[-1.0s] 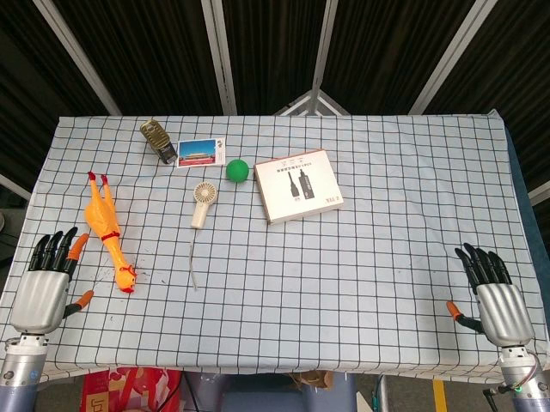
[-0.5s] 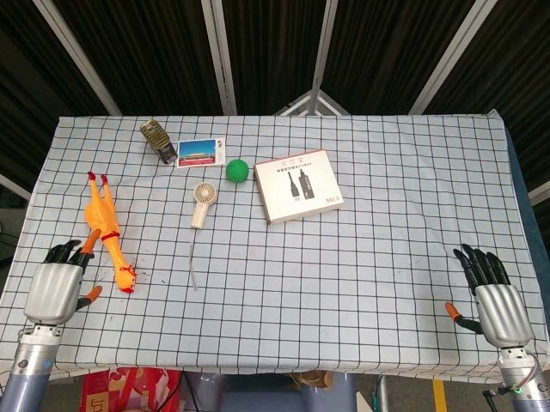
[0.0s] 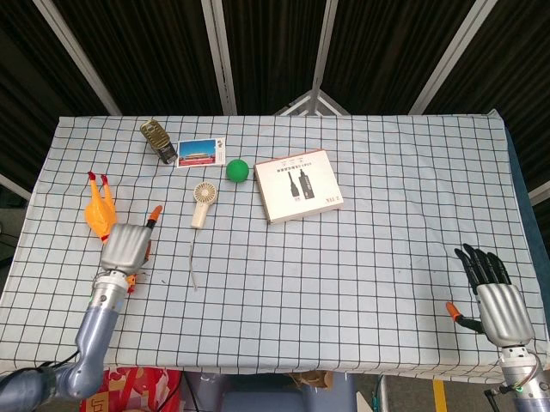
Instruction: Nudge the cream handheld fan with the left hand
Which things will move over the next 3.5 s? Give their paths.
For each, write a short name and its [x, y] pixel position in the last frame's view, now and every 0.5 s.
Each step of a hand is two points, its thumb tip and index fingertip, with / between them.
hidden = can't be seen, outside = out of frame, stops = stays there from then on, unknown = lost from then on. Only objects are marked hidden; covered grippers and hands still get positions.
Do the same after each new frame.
left robot hand: [149, 243]/[160, 207] [182, 230]/[194, 201] [188, 231]/[198, 203] [190, 232]/[200, 203] [190, 233]/[200, 204] [188, 233]/[198, 203] [198, 233]/[208, 193] [152, 258]/[154, 207]

